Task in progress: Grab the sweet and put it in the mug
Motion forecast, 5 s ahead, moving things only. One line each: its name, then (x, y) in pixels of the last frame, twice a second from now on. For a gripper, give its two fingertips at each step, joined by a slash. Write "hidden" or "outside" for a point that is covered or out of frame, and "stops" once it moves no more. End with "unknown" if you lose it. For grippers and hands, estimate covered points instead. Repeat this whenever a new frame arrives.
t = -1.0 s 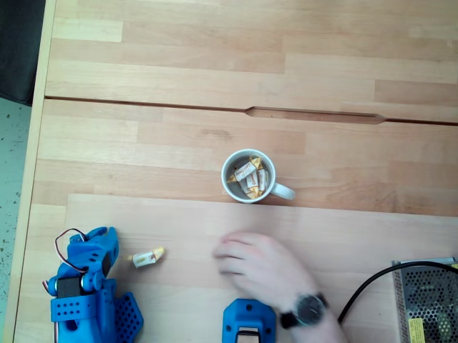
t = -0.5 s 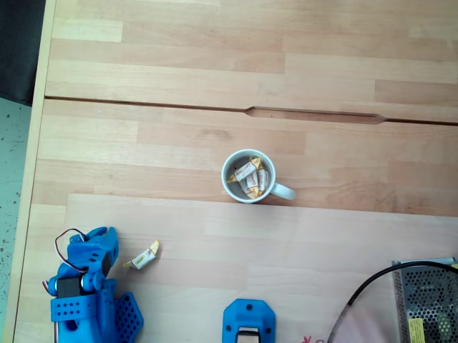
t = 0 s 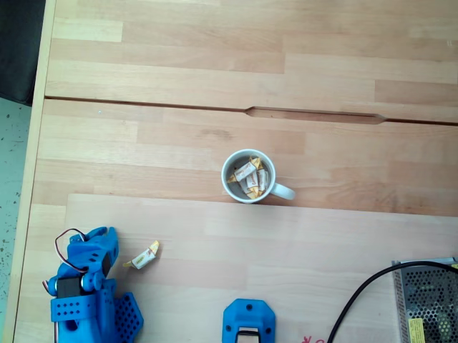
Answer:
gripper: (111, 228)/(109, 228) (111, 228)/(109, 228) (110, 227)/(107, 227) (86, 188)/(83, 187) (115, 216)/(113, 214) (111, 216)/(109, 215) (132, 238)/(130, 236) (148, 250)/(146, 249) (146, 265)/(142, 261) (152, 261)/(136, 247) (151, 266)/(137, 251)

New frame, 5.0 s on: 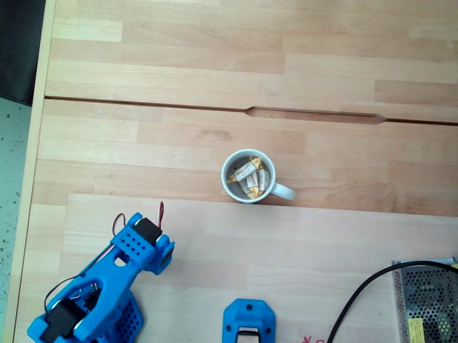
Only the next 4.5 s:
white and gold wrapped sweet: hidden hidden hidden (154, 256) (175, 220) (217, 194) (245, 191) stops
gripper: (151, 266)/(137, 251) (150, 268)/(137, 253) (154, 265)/(140, 250) (154, 265)/(150, 261) (182, 216)/(177, 211) (240, 189)/(236, 183) (258, 189)/(253, 182) (245, 192)/(239, 182) (150, 204)/(148, 203) (121, 214)/(119, 214)

